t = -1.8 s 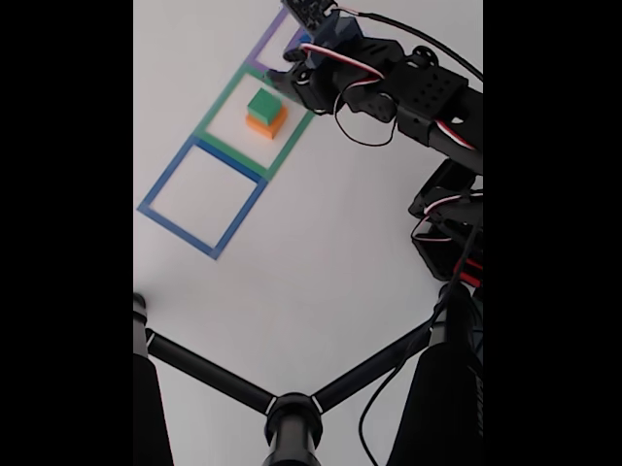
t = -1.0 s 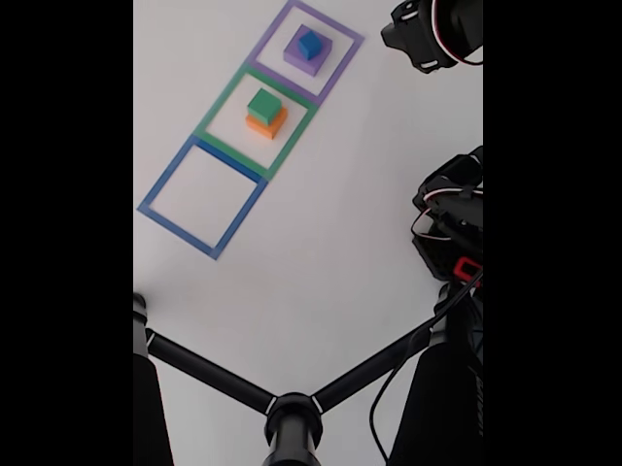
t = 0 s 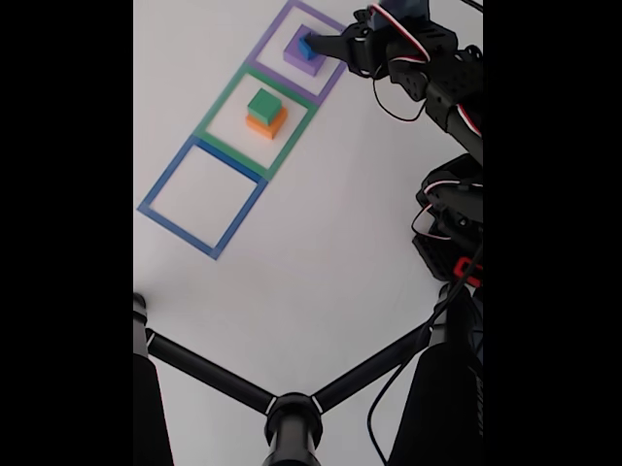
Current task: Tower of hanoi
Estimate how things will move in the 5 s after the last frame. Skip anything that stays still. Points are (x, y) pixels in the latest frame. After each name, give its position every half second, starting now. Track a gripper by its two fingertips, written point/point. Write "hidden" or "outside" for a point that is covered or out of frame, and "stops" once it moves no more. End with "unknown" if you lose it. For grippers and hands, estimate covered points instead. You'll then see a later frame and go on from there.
small blue cube: (310, 45) (310, 45) (310, 45) (310, 45) (311, 44) (314, 41) (309, 38) (307, 50) (312, 71) (294, 82) (264, 85)
black robot gripper: (305, 39)/(354, 14) (293, 54)/(337, 26) (290, 54)/(331, 28) (288, 53)/(324, 30) (288, 51)/(319, 31) (299, 44)/(319, 31) (294, 42)/(315, 28) (294, 58)/(314, 41) (300, 83)/(319, 59) (282, 93)/(300, 68) (252, 95)/(269, 73)

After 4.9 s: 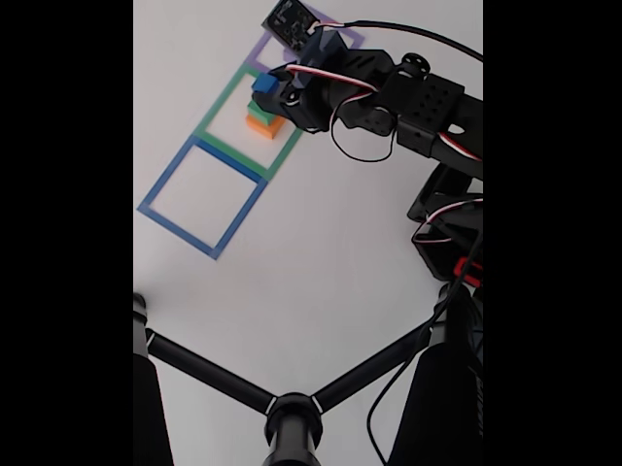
small blue cube: (265, 85) (260, 85) (259, 89) (261, 93) (263, 97) stops
black robot gripper: (253, 95)/(270, 73) (247, 94)/(264, 73) (247, 96)/(262, 76) (247, 101)/(263, 80) (246, 108)/(265, 84) (241, 114)/(264, 83) (263, 90)/(281, 65) (316, 53)/(327, 39) (351, 38)/(368, 24) (336, 43)/(369, 22) (321, 48)/(370, 21)

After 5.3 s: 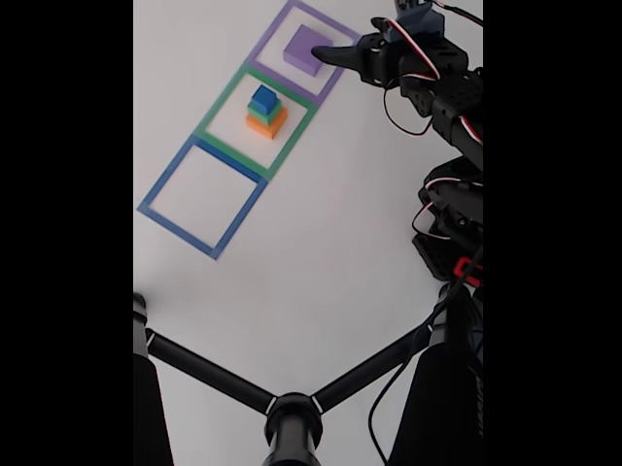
black robot gripper: (312, 50)/(371, 20) (304, 58)/(365, 22) (296, 66)/(358, 24) (288, 68)/(350, 24) (287, 73)/(346, 30) (286, 71)/(344, 32) (280, 73)/(335, 32) (280, 71)/(332, 35) (286, 66)/(330, 38) (289, 63)/(330, 40) (291, 62)/(329, 42)

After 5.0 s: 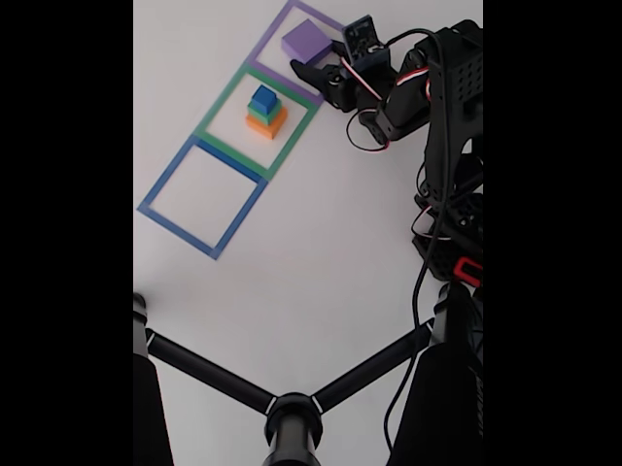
large purple block: (307, 44) (308, 35) (318, 0) (302, 52) (285, 104) (269, 156) (240, 170) (216, 183) (214, 188) (211, 195) (209, 198)
black robot gripper: (291, 62)/(329, 42) (291, 56)/(333, 34) (303, 28)/(347, 0) (294, 83)/(328, 41) (284, 137)/(310, 82) (274, 191)/(292, 122) (243, 200)/(261, 142) (218, 208)/(236, 158) (215, 212)/(232, 164) (213, 218)/(227, 173) (211, 222)/(224, 176)

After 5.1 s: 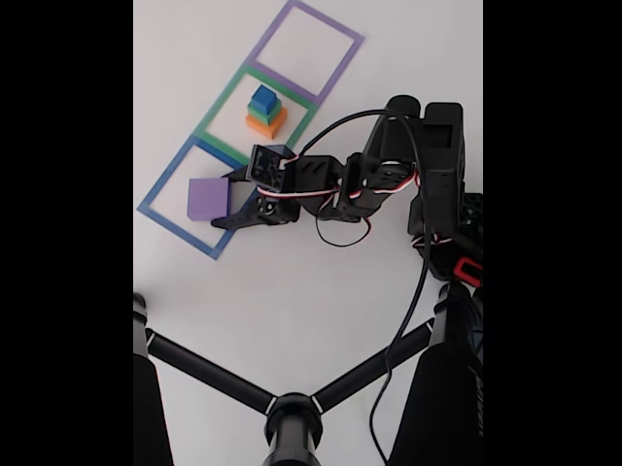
black robot gripper: (211, 222)/(224, 177) (205, 223)/(214, 175) (203, 207)/(212, 162) (230, 164)/(239, 135) (285, 118)/(291, 103) (298, 99)/(312, 76) (262, 117)/(293, 71) (248, 123)/(283, 72) (244, 126)/(279, 75) (246, 122)/(276, 79) (249, 116)/(273, 84)

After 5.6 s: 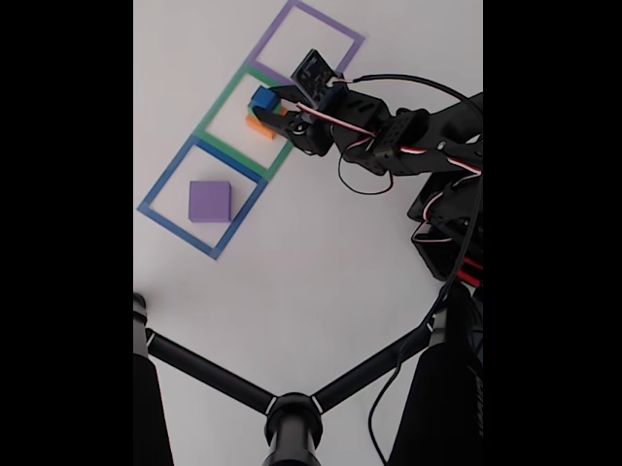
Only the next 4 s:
small blue cube: (264, 99) (261, 101) (254, 92) (277, 110) (280, 130) (242, 159) (218, 177) (214, 186) (214, 190)
black robot gripper: (253, 109)/(269, 89) (249, 110)/(265, 89) (242, 104)/(259, 82) (268, 127)/(284, 95) (272, 149)/(285, 112) (237, 175)/(246, 143) (212, 191)/(220, 163) (206, 199)/(213, 173) (206, 202)/(213, 177)

